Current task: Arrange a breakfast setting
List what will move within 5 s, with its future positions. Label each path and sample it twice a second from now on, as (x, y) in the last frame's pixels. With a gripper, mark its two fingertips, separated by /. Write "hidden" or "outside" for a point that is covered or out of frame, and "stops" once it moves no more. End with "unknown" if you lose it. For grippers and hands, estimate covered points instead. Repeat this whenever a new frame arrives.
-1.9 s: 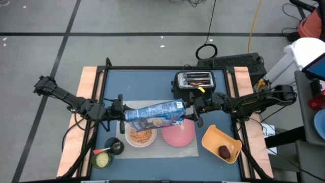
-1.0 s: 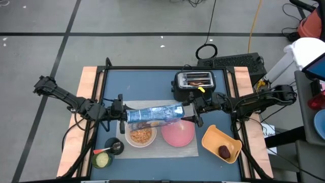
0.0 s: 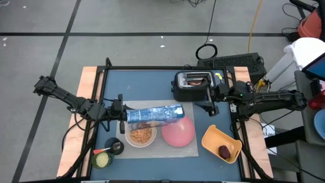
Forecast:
robot's right gripper: (195, 101)/(192, 87) (198, 96)/(196, 81) (198, 99)/(194, 83) (175, 103)/(172, 88) (168, 118)/(164, 102) (166, 118)/(164, 102) (168, 120)/(165, 105) (169, 121)/(166, 107) (168, 119)/(166, 108) (168, 118)/(167, 110) (171, 116)/(169, 108)

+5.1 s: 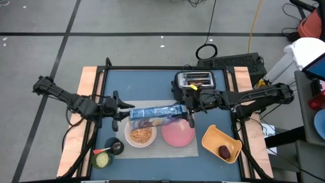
blue cereal box: (157, 116) (165, 111) (171, 108) (177, 104) (183, 101) (181, 109) (181, 110) (181, 110) (181, 109) (178, 107) (166, 103)
robot's left gripper: (135, 106)/(135, 111) (128, 100)/(128, 106) (128, 100)/(128, 105) (129, 102)/(129, 107) (140, 106)/(140, 111) (149, 106)/(151, 111) (151, 113)/(152, 118) (157, 113)/(158, 118) (160, 111)/(161, 111) (159, 106)/(159, 106) (151, 98)/(151, 98)
robot's right gripper: (172, 115)/(170, 107) (181, 110)/(180, 102) (192, 110)/(190, 102) (201, 105)/(199, 96) (209, 101)/(208, 92) (199, 105)/(198, 97) (199, 105)/(198, 97) (199, 105)/(198, 97) (199, 104)/(198, 97) (199, 104)/(197, 97) (197, 107)/(195, 95)

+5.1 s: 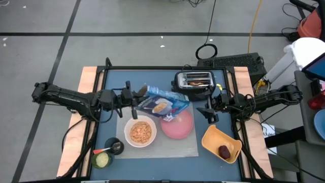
blue cereal box: (162, 103) (152, 88) (136, 77) (125, 74) (125, 75) (126, 75) (129, 75) stops
robot's left gripper: (149, 95)/(149, 95) (137, 82)/(137, 82) (126, 70)/(126, 70) (123, 63)/(123, 63) (131, 65)/(131, 65) (135, 65)/(135, 65) (135, 63)/(137, 67) (135, 61)/(139, 67) (139, 52)/(143, 58) (139, 59)/(142, 67) (148, 87)/(149, 95)

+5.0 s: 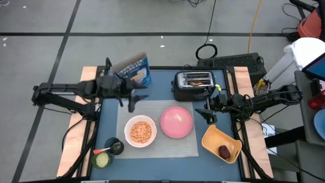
robot's left gripper: (148, 87)/(149, 95) (151, 100)/(152, 107) (150, 103)/(151, 111) stops
robot's right gripper: (195, 108)/(193, 96) (187, 106)/(187, 96) (182, 97)/(183, 87) (190, 87)/(193, 78) (194, 85)/(197, 78) (195, 84)/(197, 80) (195, 85)/(197, 82) (195, 83)/(195, 83) (195, 83)/(195, 83) (194, 81)/(194, 81) (197, 78)/(197, 78)

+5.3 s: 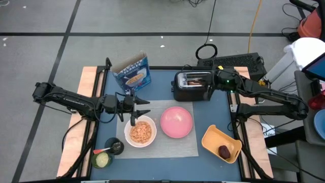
small toast fragment: (196, 82) (188, 98) (180, 115) (180, 120) (180, 126) (180, 129) stops
robot's right gripper: (197, 80)/(197, 80) (190, 98)/(190, 98) (181, 115)/(181, 115) (179, 121)/(179, 121) (180, 123)/(178, 119) (176, 119)/(175, 113) (184, 90)/(184, 84) (185, 82)/(186, 76) (188, 84)/(189, 79) (189, 85)/(190, 81) (190, 85)/(191, 82)

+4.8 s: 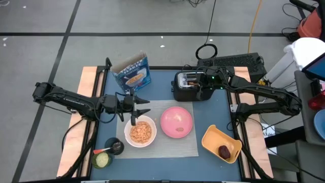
slice of toast: (196, 83) (196, 83) (195, 83) (195, 83) (196, 81) (194, 83) (189, 88) (185, 98) (180, 107) (176, 116) (178, 118)
robot's right gripper: (190, 85)/(191, 82) (190, 84)/(191, 83) (190, 83)/(190, 82) (189, 82)/(190, 81) (193, 78)/(193, 78) (197, 76)/(197, 76) (194, 85)/(194, 85) (187, 104)/(187, 104) (180, 117)/(180, 117) (173, 116)/(173, 116) (172, 119)/(172, 118)

